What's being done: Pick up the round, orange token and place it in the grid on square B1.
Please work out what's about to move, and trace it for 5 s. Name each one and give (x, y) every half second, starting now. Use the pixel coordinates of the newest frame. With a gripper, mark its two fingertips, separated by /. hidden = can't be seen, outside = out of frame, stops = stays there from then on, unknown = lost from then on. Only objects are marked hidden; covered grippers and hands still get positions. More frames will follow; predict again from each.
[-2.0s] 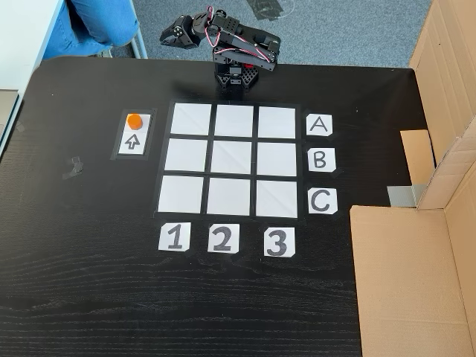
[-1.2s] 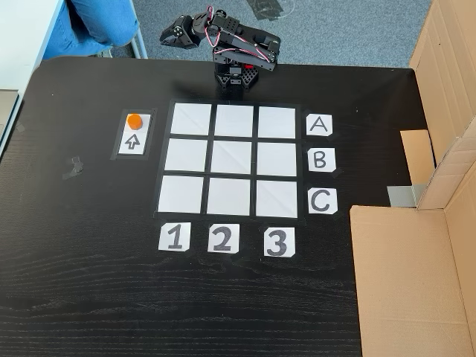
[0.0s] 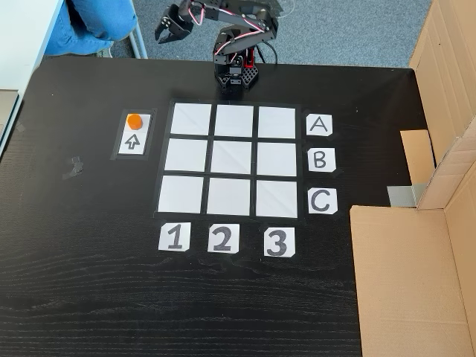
round orange token: (134, 121) (134, 121) (134, 121) (134, 121) (134, 121) (134, 121) (134, 121) (128, 110) (122, 99) (122, 80) (147, 97)
gripper: (158, 42)/(158, 42) (150, 47)/(150, 47) (156, 69)/(152, 49) (152, 81)/(143, 57) (147, 98)/(135, 75) (146, 114)/(132, 92) (146, 120)/(132, 98) (144, 124)/(141, 119) (132, 109)/(129, 103) (127, 83)/(124, 76) (156, 101)/(150, 96)

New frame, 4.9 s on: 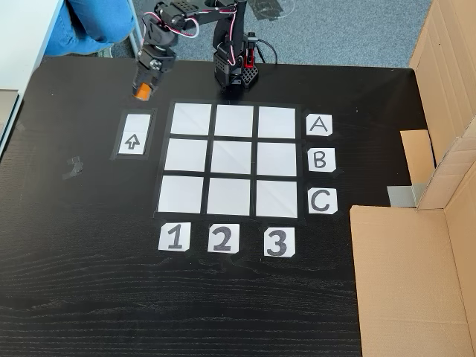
round orange token: (143, 91) (162, 117) (174, 133) (180, 141) (183, 148) stops
gripper: (150, 97)/(144, 92) (175, 121)/(168, 117) (189, 137)/(181, 134) (195, 142)/(188, 139) (193, 147)/(186, 143) (193, 148)/(164, 134) (181, 131)/(151, 111) (136, 56)/(126, 27) (146, 22)/(146, 21) (161, 45)/(161, 45) (161, 45)/(161, 45)

